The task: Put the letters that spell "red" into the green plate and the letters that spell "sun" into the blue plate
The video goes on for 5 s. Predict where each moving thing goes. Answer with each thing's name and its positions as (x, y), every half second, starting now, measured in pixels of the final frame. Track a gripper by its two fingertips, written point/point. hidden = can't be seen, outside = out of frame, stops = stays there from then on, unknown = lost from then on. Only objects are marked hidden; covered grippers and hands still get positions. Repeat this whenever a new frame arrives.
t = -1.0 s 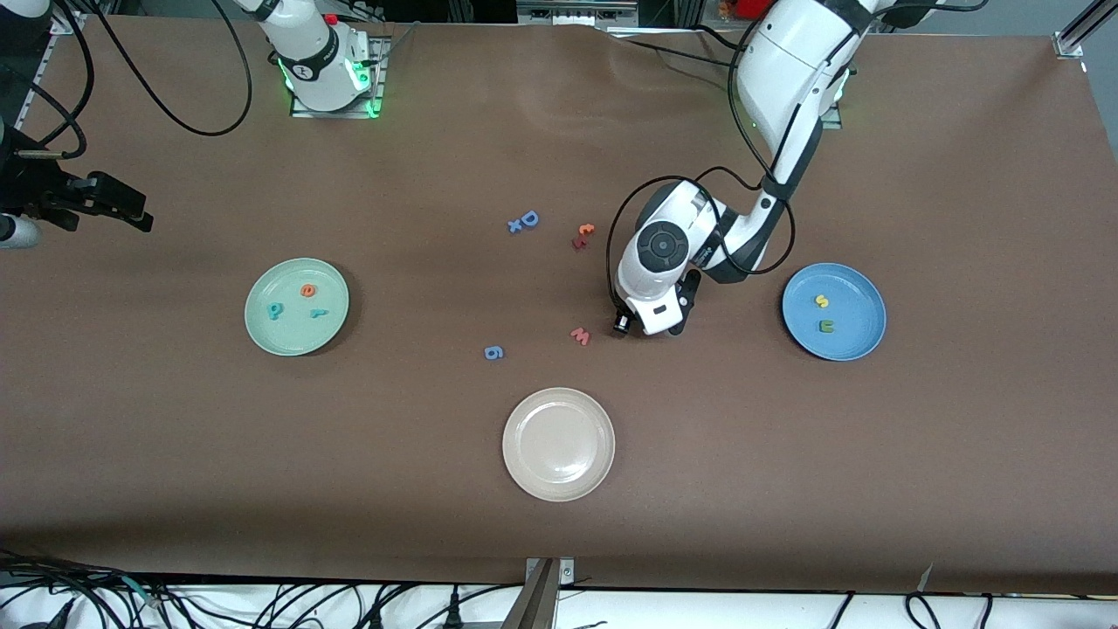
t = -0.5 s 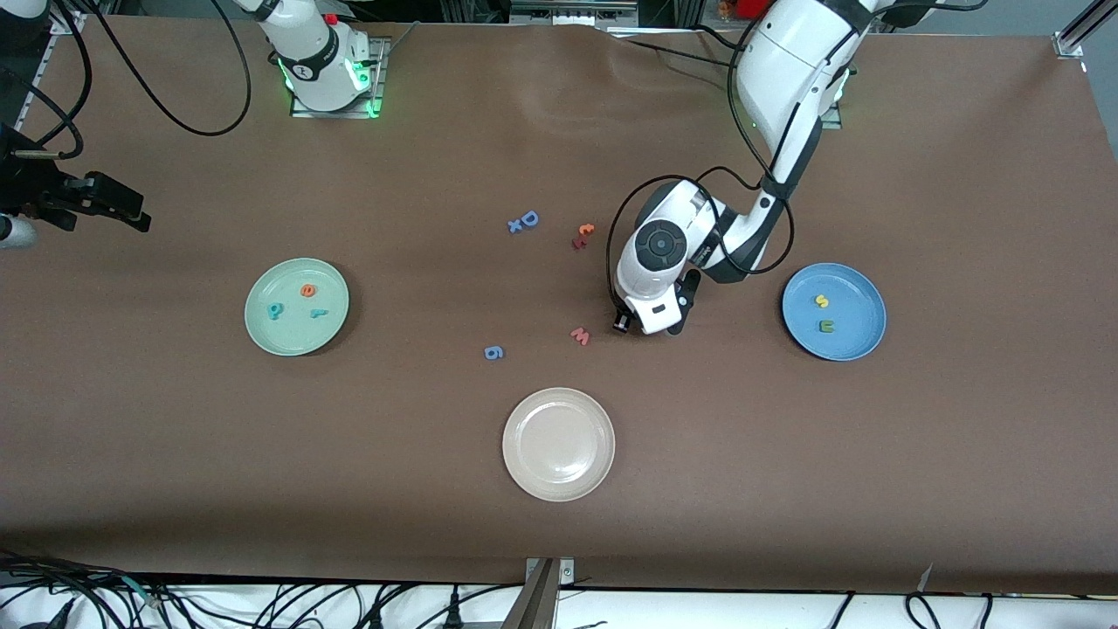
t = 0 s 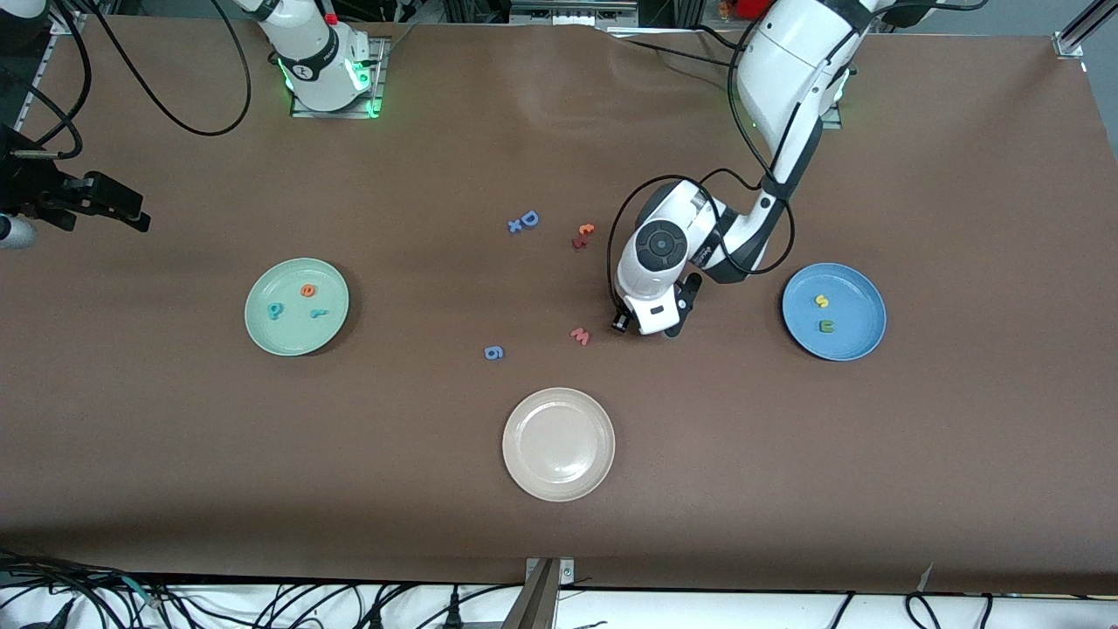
robot's left gripper: (621, 316)/(627, 303) (648, 316)/(658, 305) (703, 313)/(719, 308) (795, 310)/(813, 313) (826, 315)/(842, 321) (816, 324)/(834, 330) (828, 308)/(877, 325) (881, 263)/(945, 285) (877, 230)/(945, 252) (889, 231)/(959, 251) (911, 241)/(980, 258)

